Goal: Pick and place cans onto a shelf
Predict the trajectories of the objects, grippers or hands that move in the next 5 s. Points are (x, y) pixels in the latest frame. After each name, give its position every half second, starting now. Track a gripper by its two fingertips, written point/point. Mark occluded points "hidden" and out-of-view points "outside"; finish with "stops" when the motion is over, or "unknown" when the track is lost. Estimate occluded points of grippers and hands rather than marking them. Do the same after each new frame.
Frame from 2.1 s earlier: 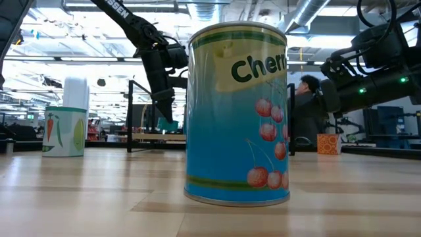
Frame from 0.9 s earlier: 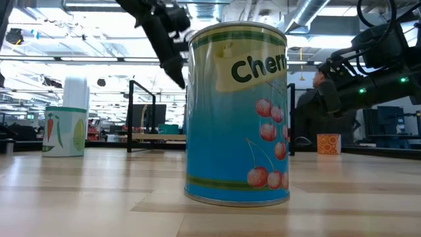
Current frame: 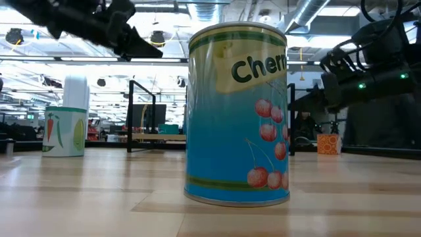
blue cherries can: (237, 115) (237, 115) (237, 115) (237, 115) (237, 115) (237, 115) (237, 115) (237, 115) (237, 115) (235, 115) (227, 112)
robot's left gripper: (162, 55)/(162, 55) (155, 69)/(155, 69) (155, 69)/(155, 69) (155, 69)/(155, 69) (148, 71)/(148, 71) (148, 70)/(148, 70) (148, 70)/(148, 70) (148, 71)/(148, 71) (147, 78)/(147, 78) stops
robot's right gripper: (287, 106)/(287, 106) (251, 79)/(251, 79) (236, 35)/(236, 36) (225, 7)/(225, 8) (202, 35)/(202, 36) outside outside outside outside/(234, 16) (280, 39)/(259, 49) (268, 61)/(258, 64)

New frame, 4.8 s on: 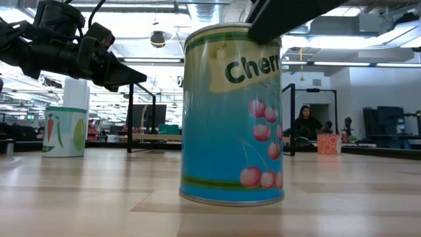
blue cherries can: (232, 115) (220, 108) (208, 101) (197, 98) (193, 104) (192, 107) (189, 117) stops
robot's right gripper: (273, 49)/(257, 56) (238, 69)/(237, 69) (181, 43)/(181, 43) (194, 82)/(194, 82) (189, 84)/(189, 84) (187, 88)/(187, 88) (185, 100)/(185, 100) (185, 100)/(186, 100) (185, 100)/(187, 99) (186, 59)/(186, 59) (202, 58)/(202, 58)

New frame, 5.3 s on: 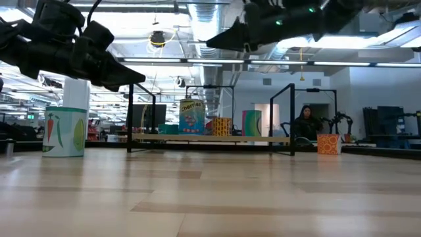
white vegetable can: (64, 132) (64, 132) (64, 132) (64, 132) (67, 132) (113, 117) (187, 109) (216, 131) (216, 136) stops
robot's left gripper: (145, 78)/(145, 78) (141, 69)/(141, 69) (93, 74)/(92, 72) (76, 93)/(72, 91) (72, 114)/(67, 117) (106, 85)/(106, 85) (200, 86)/(200, 86) (223, 114)/(223, 114) (218, 71)/(218, 70) (160, 4)/(159, 3) (114, 12)/(113, 12)
robot's right gripper: (208, 41)/(208, 41) (221, 45)/(221, 45) (221, 43)/(221, 43) (221, 43)/(221, 43) (221, 44)/(221, 44) (232, 31)/(232, 31) (278, 10)/(278, 11) (292, 5)/(291, 6) (292, 5)/(291, 6) (287, 5)/(287, 6) (244, 18)/(244, 19)

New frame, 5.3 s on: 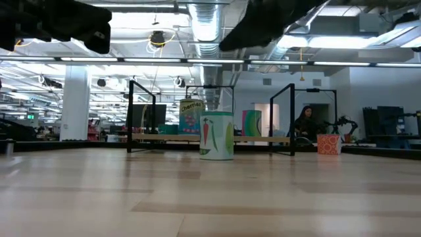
white vegetable can: (216, 136) (219, 126) (221, 117) (228, 102) (249, 94) (257, 118) (259, 121) stops
robot's left gripper: (110, 14)/(110, 14) (114, 20)/(114, 20) (116, 23)/(115, 23) stops
robot's right gripper: (222, 46)/(223, 48) (217, 109)/(219, 107) (219, 120)/(219, 119) (223, 72)/(223, 72) (247, 87)/(248, 87) (247, 107)/(248, 107) (249, 108)/(251, 108) (248, 108)/(252, 107) (249, 83)/(252, 82) (266, 55)/(266, 55) (315, 94)/(315, 94)

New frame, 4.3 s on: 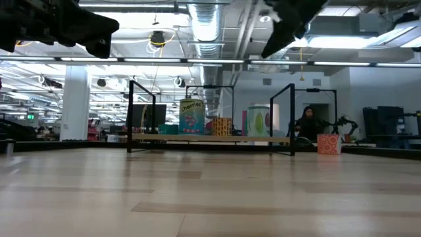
robot's right gripper: (262, 57)/(263, 57) (296, 80)/(296, 80) (332, 109)/(333, 109) (329, 120)/(337, 121) (327, 133)/(338, 135) (325, 131)/(334, 132) (323, 131)/(335, 130) (321, 137)/(330, 135) (313, 130)/(325, 130) (313, 128)/(325, 131) (317, 132)/(328, 137)

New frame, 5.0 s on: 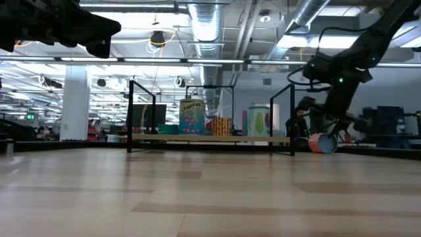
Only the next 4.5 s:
orange patterned can: (323, 144) (322, 144) (322, 144) (331, 144) stops
robot's right gripper: (317, 132)/(328, 137) (319, 129)/(325, 132) (323, 134)/(325, 134) (322, 122)/(322, 123) (312, 58)/(313, 58) (289, 20)/(289, 20) (323, 87)/(323, 87) (331, 118)/(336, 120) (327, 129)/(336, 133) (326, 132)/(333, 137)

